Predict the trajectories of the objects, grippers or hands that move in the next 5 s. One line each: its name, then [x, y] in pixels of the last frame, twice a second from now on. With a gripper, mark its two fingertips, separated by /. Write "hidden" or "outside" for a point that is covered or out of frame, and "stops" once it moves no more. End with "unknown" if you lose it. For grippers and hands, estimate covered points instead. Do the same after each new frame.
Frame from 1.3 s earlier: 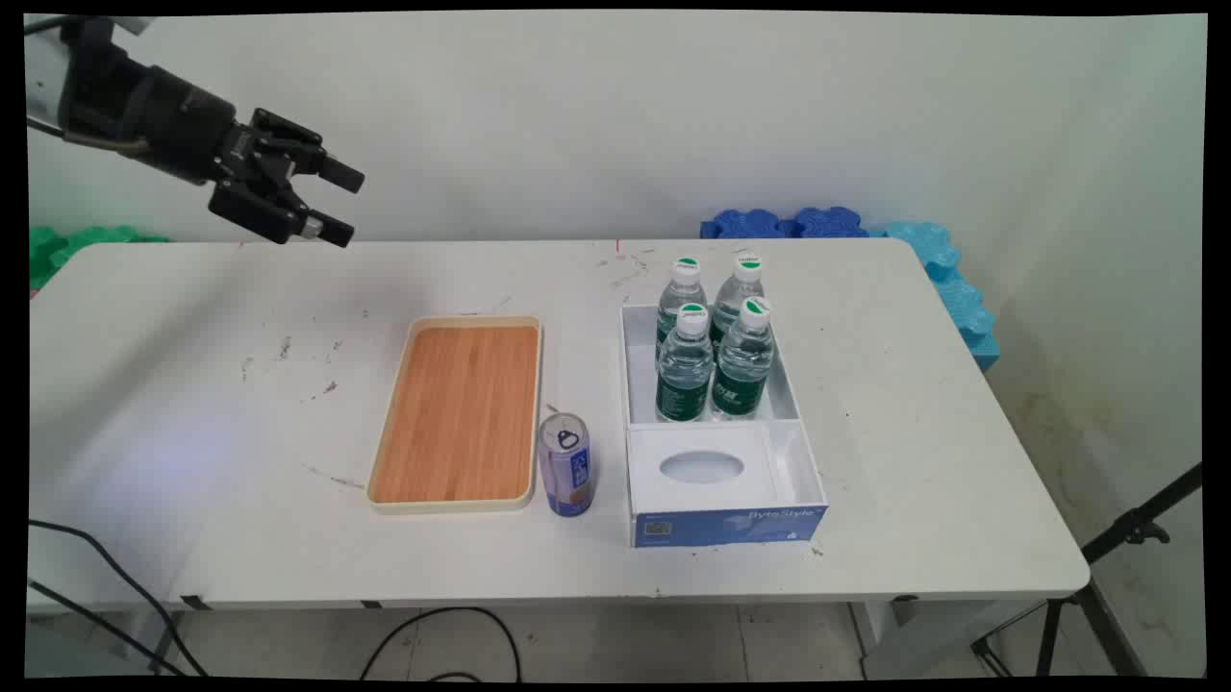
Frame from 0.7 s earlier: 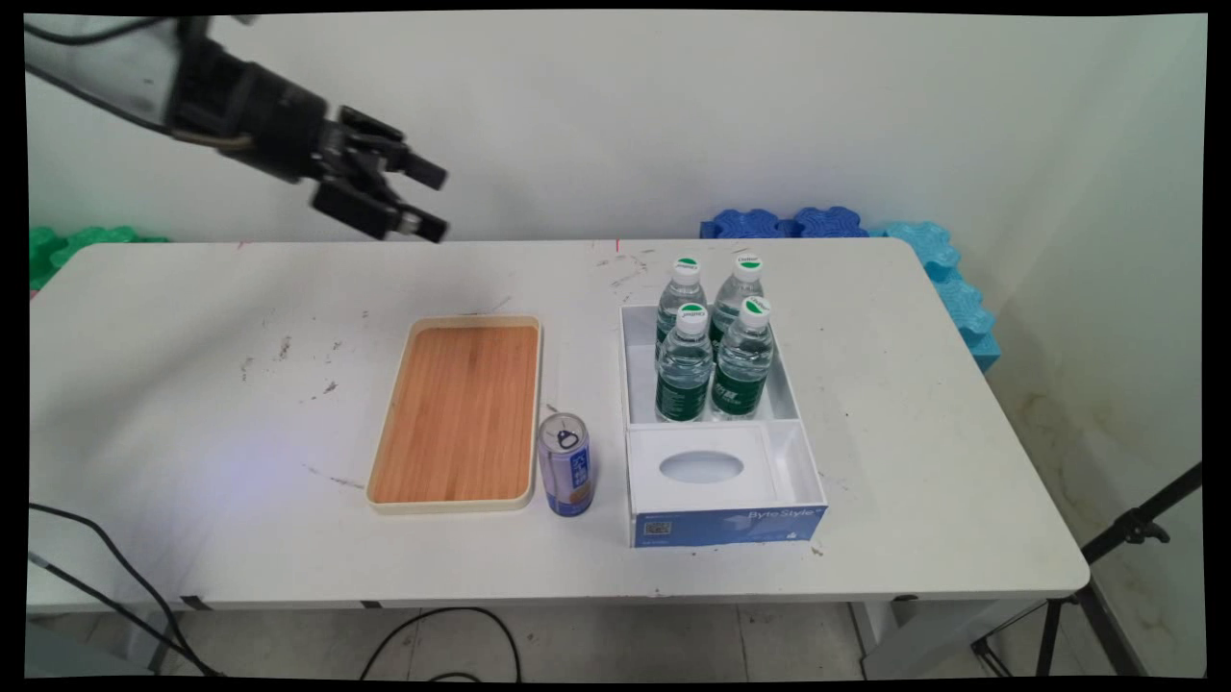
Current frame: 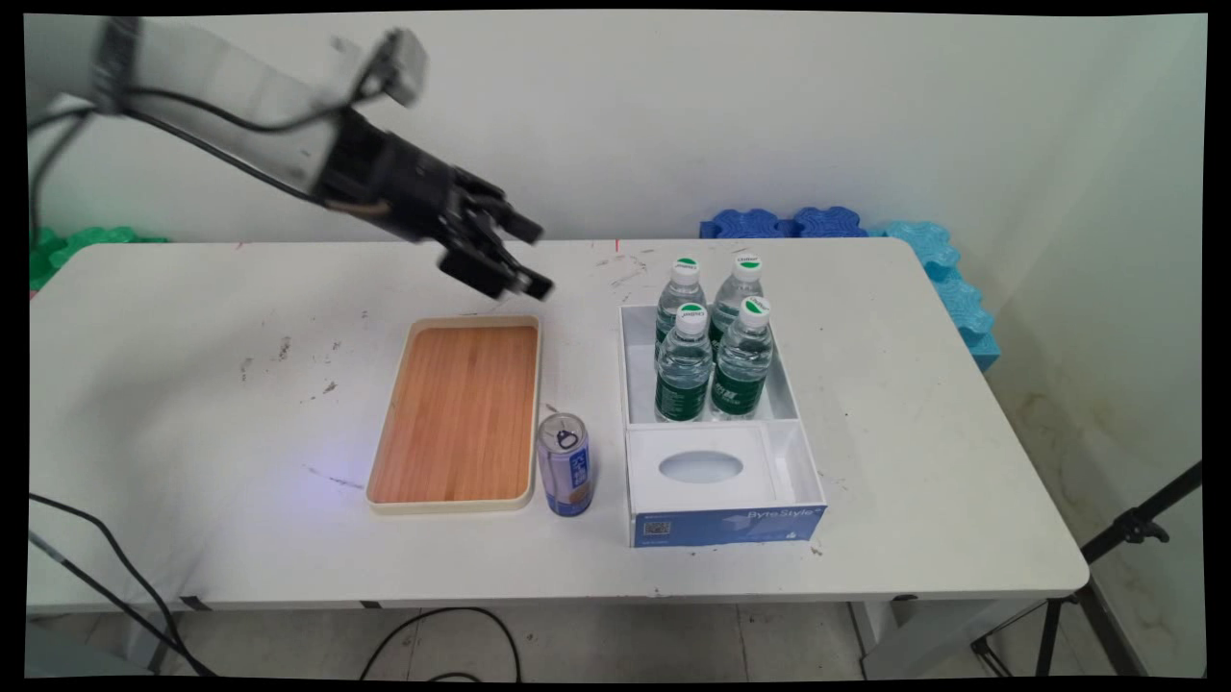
water bottle with green label: [685, 365] [685, 365] [685, 365] [685, 365] [685, 364] [686, 360] [670, 344] [627, 310] [550, 298] [463, 327] [447, 361]
black robot gripper: [550, 290]/[539, 235] [622, 346]/[608, 290] [657, 368]/[639, 309] [680, 383]/[662, 325] [691, 390]/[673, 333] [696, 388]/[679, 335] [679, 371]/[665, 322] [631, 336]/[620, 285] [547, 324]/[541, 272] [456, 354]/[456, 300] [441, 387]/[442, 333]

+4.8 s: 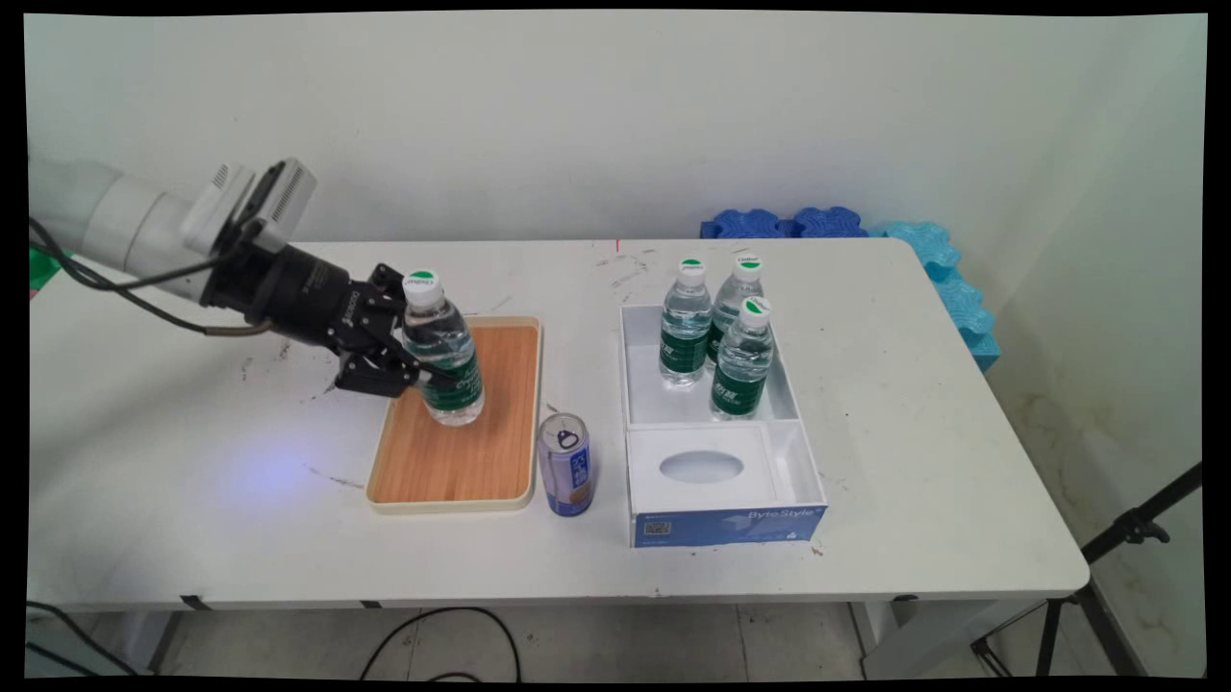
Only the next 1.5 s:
water bottle with green label: [440, 350] [458, 377] [468, 396] [473, 409]
black robot gripper: [433, 377]/[435, 323] [453, 403]/[453, 347] [465, 423]/[463, 357] [473, 440]/[467, 359]

